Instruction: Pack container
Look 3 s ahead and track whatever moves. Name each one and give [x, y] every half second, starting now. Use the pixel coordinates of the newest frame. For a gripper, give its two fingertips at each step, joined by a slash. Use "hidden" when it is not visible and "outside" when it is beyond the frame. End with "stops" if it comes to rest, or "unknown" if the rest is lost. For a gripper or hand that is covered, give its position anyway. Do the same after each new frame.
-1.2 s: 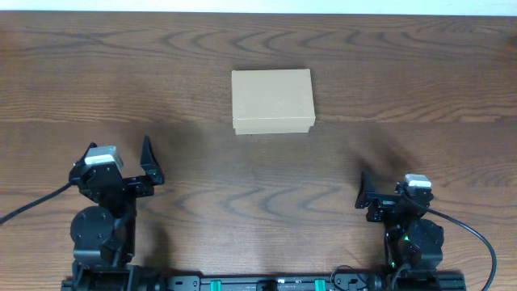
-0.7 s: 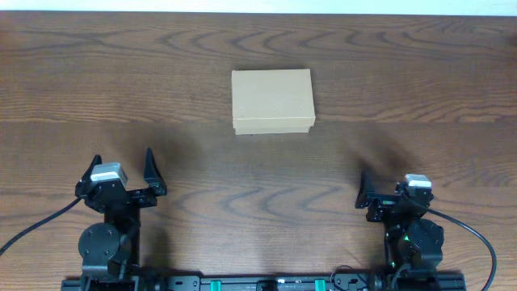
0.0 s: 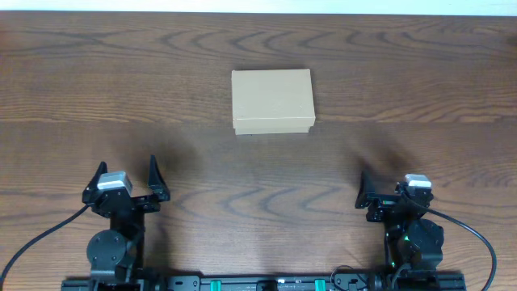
robot's left gripper: [105, 163]/[151, 157] [110, 167]/[154, 160] [112, 168]/[155, 162] stops

